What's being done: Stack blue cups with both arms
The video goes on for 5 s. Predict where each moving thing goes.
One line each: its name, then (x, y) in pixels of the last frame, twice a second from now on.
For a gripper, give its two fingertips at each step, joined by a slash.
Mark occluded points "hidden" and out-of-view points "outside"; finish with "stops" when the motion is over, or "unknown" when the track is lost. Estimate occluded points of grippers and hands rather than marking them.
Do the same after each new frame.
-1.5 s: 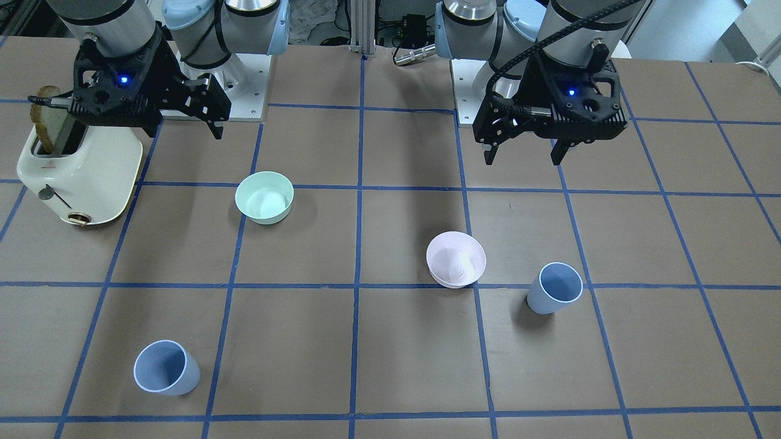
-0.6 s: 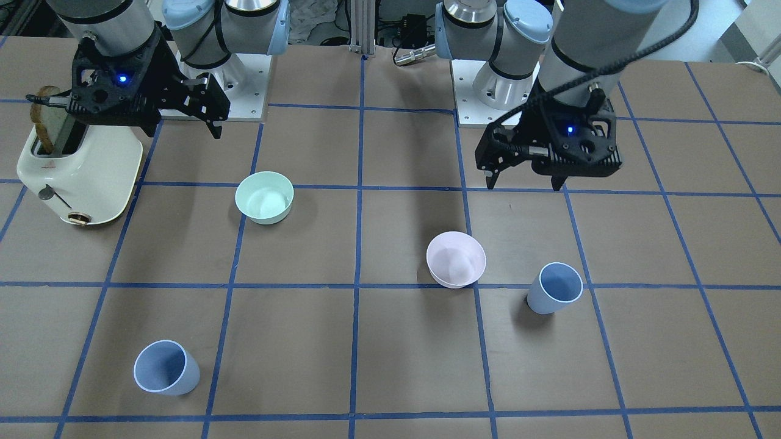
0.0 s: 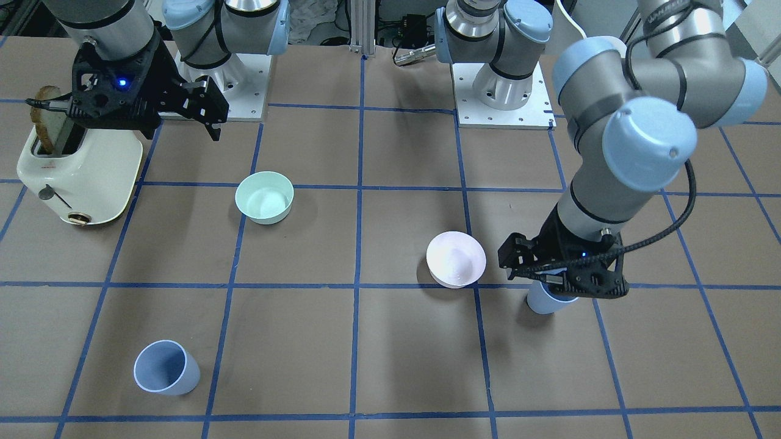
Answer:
blue cup: (555, 288) (555, 288) (555, 288) hidden hidden hidden (368, 159) (361, 161) (356, 167) stops
blue cup: (166, 368) (166, 368) (166, 368) (166, 368) (166, 368) (166, 368) (166, 368) (169, 367) (171, 363) (170, 358) (186, 323)
robot's left gripper: (565, 275)/(511, 272) (567, 290)/(520, 289) (549, 290)/(527, 289) (540, 279)/(538, 279) (490, 229)/(488, 229) (400, 187)/(398, 187) (348, 157)/(346, 157) (346, 160)/(344, 161) (342, 167)/(340, 168) (351, 165)/(329, 172) (393, 153)/(346, 162)
robot's right gripper: (216, 138)/(156, 136) (199, 158)/(139, 154) (164, 216)/(105, 211) (155, 303)/(97, 301) (160, 361)/(103, 363) (167, 368)/(112, 370) (171, 370)/(122, 372) (155, 369)/(149, 369) (151, 365)/(149, 365) (149, 359)/(146, 359) (159, 332)/(156, 332)

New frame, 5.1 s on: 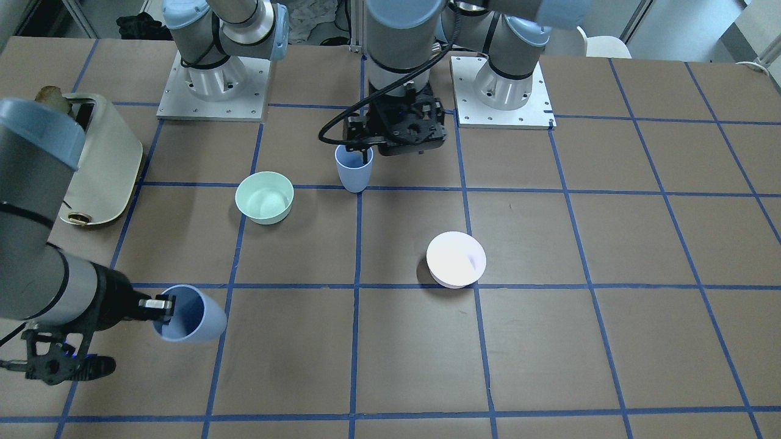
blue cup: (190, 313) (246, 240) (302, 166) (330, 150) (350, 149) stops
robot's left gripper: (415, 151)/(365, 160) (513, 143)/(454, 146) (554, 169)/(493, 166) (556, 179)/(495, 176) stops
robot's right gripper: (167, 318)/(165, 318) (226, 218)/(223, 218) (286, 156)/(283, 156) (315, 147)/(313, 147) (330, 149)/(328, 149) (330, 140)/(328, 140) (333, 137)/(331, 137) (332, 139)/(330, 139) (339, 137)/(321, 135) (340, 144)/(294, 139) (277, 170)/(220, 165)

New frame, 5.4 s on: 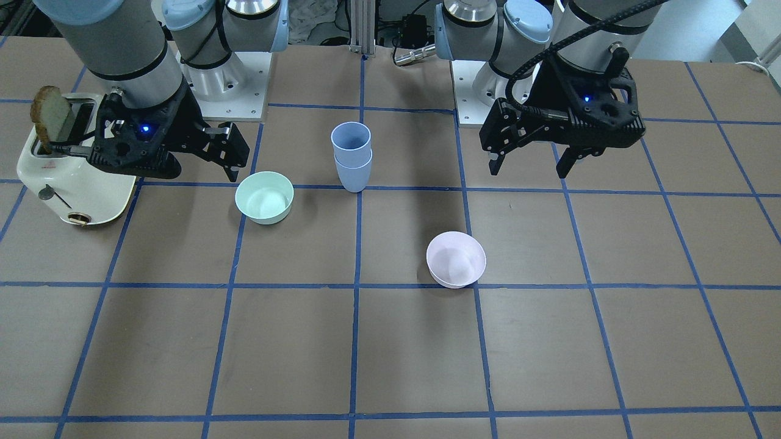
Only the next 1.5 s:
robot's right gripper: (234, 177)/(174, 171) (226, 161)/(163, 160) (222, 159)/(158, 160) (216, 160)/(152, 161)

